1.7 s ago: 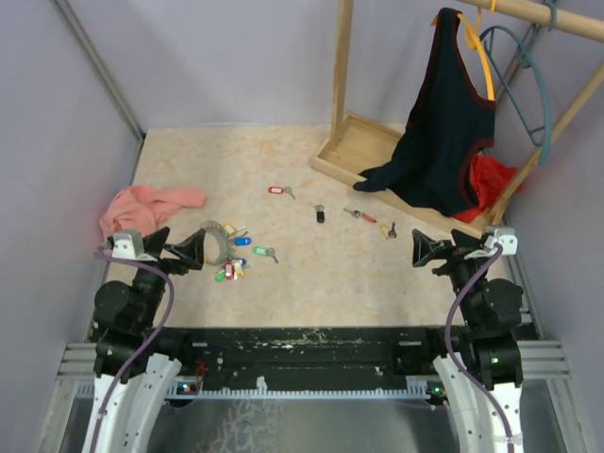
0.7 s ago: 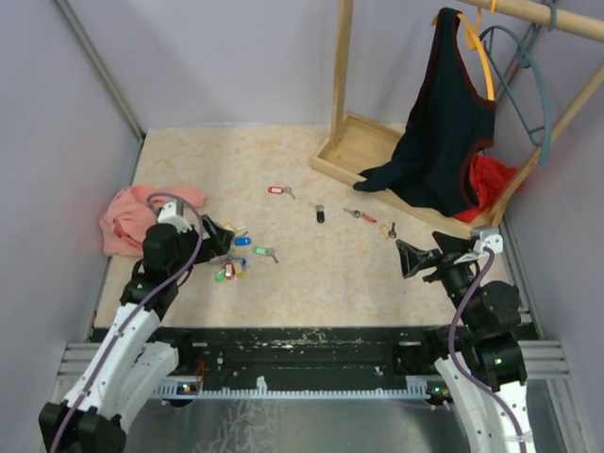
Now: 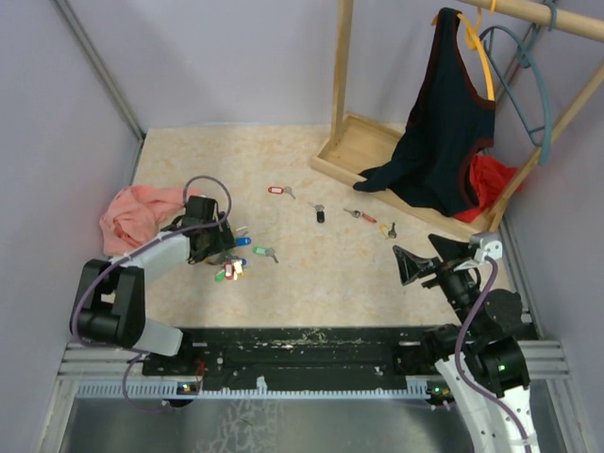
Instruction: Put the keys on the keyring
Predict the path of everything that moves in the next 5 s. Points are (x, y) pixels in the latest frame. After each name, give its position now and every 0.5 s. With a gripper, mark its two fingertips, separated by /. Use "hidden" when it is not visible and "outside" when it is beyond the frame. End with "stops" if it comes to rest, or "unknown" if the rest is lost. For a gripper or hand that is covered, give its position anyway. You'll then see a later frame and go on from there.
large metal keyring with colored tagged keys: (225, 249) (248, 257) (271, 266) (287, 268) (292, 267) (294, 266) (294, 257) (293, 250) (293, 251) (292, 256) (286, 257)
key with green tag: (265, 253) (281, 264) (296, 275) (305, 280) stops
robot's left gripper: (210, 253)/(232, 245) (223, 248)/(237, 244) (268, 260)/(275, 259) (289, 263)/(295, 265) (295, 261)/(300, 264) (300, 262)/(305, 265) (293, 255)/(308, 267) (292, 248)/(304, 257) (294, 249)/(301, 253) (298, 255)/(300, 256) (297, 255)/(297, 255)
robot's right gripper: (395, 244)/(429, 233) (395, 244)/(429, 233) (379, 244)/(410, 234) (348, 248)/(368, 242) (320, 245)/(334, 243) (302, 247)/(311, 246) (301, 243)/(301, 243) (302, 238)/(302, 237) (301, 239)/(301, 239) (298, 244)/(298, 243) (298, 248)/(300, 241)

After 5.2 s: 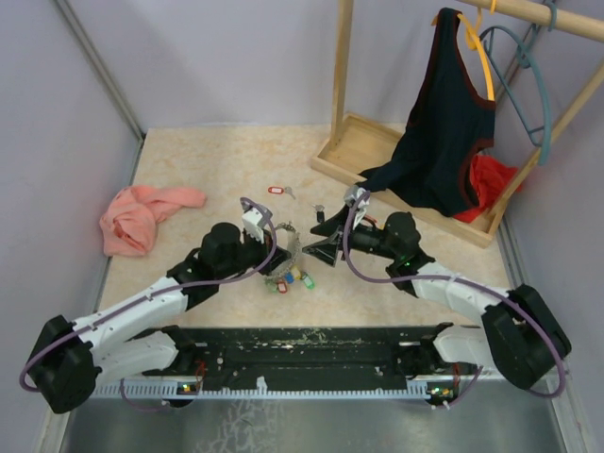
large metal keyring with colored tagged keys: (283, 257) (279, 245) (283, 244) (285, 246) (286, 248) (287, 248) (287, 249) (286, 249) stops
robot's right gripper: (303, 247)/(310, 230) (303, 265)/(310, 251) (299, 256)/(304, 247) (299, 255)/(303, 248) (298, 257)/(302, 250) (299, 255)/(302, 250) (298, 260)/(301, 254) (297, 257)/(300, 252) (296, 256)/(299, 249) (297, 252)/(298, 250) (298, 250)/(298, 249)

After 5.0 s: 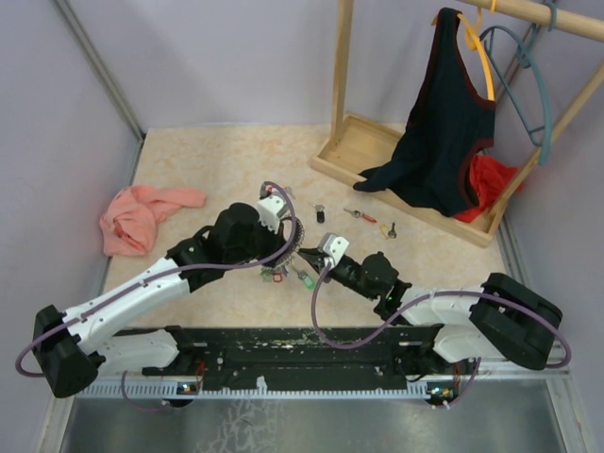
large metal keyring with colored tagged keys: (282, 246) (287, 266) (291, 274) (290, 277) (290, 280) (290, 281) (290, 282) (290, 282) (292, 284) stops
robot's left gripper: (290, 247)/(290, 247) (285, 253)/(290, 255) (274, 259)/(286, 264) (276, 259)/(284, 267) (283, 262)/(288, 273) (288, 268)/(289, 273) (289, 265)/(290, 269) stops
robot's right gripper: (298, 250)/(299, 249) (299, 255)/(300, 254) (297, 260)/(298, 259) (294, 262)/(294, 261) (295, 264)/(295, 263) (295, 266)/(295, 265) (294, 267)/(295, 266) (294, 267)/(294, 266) (294, 268)/(294, 267) (299, 266)/(304, 253) (299, 275)/(303, 263)

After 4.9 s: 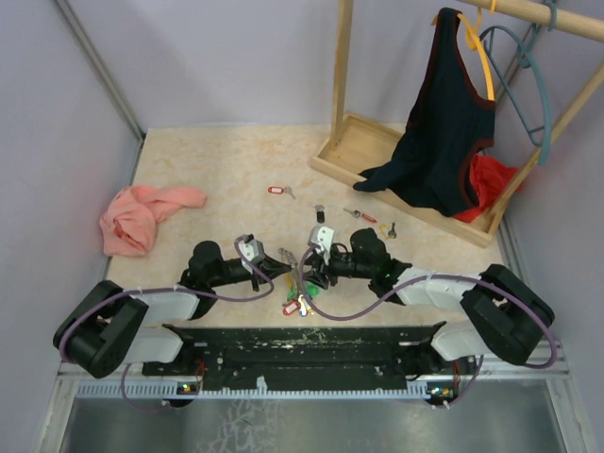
robot's right gripper: (299, 275)/(303, 262) (298, 274)/(301, 262) (295, 269)/(296, 263) (294, 268)/(294, 267) (296, 266)/(297, 265) (297, 266)/(297, 265) (297, 266)/(297, 265) (296, 267)/(296, 266) (293, 266)/(293, 265) (296, 265)/(300, 251) (297, 265)/(305, 247)

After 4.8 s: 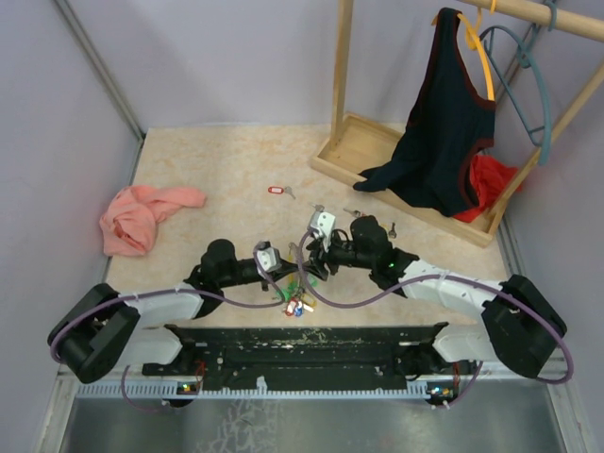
robot's right gripper: (299, 265)/(306, 248) (298, 261)/(309, 243) (307, 252)/(320, 237) (301, 263)/(312, 247) (308, 260)/(320, 244) (303, 270)/(311, 251) (294, 255)/(304, 238) (304, 257)/(314, 240) (298, 274)/(301, 261) (298, 271)/(299, 263) (302, 262)/(302, 261)

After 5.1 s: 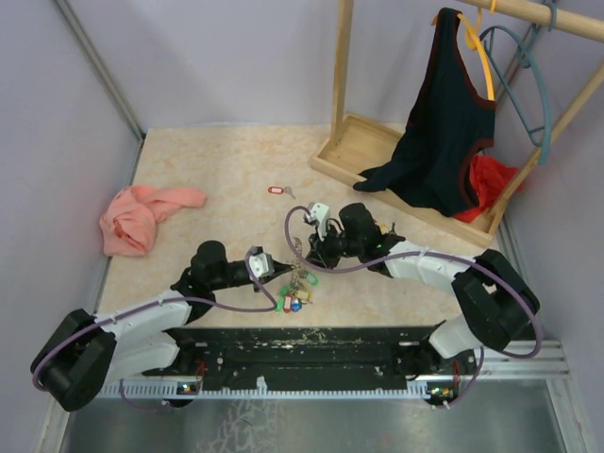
large metal keyring with colored tagged keys: (294, 279) (293, 274) (293, 273) (293, 275) (293, 277) (293, 274) (293, 268) (292, 266) (290, 269) (290, 267) (294, 259)
robot's left gripper: (292, 268)/(292, 268) (292, 263)/(292, 263) (292, 262)/(292, 262) (292, 263)/(292, 263) (294, 265)/(294, 265) (293, 262)/(294, 265) (280, 254)/(283, 262) (283, 256)/(285, 260) (287, 248)/(289, 253) (284, 246)/(287, 254) (283, 261)/(284, 267)
robot's right gripper: (305, 260)/(307, 256) (303, 271)/(309, 255) (299, 274)/(300, 261) (295, 268)/(296, 260) (294, 268)/(294, 262) (294, 264)/(294, 263) (293, 259)/(293, 258) (291, 260)/(291, 259) (291, 265)/(291, 264) (294, 254)/(295, 253) (295, 253)/(295, 252)

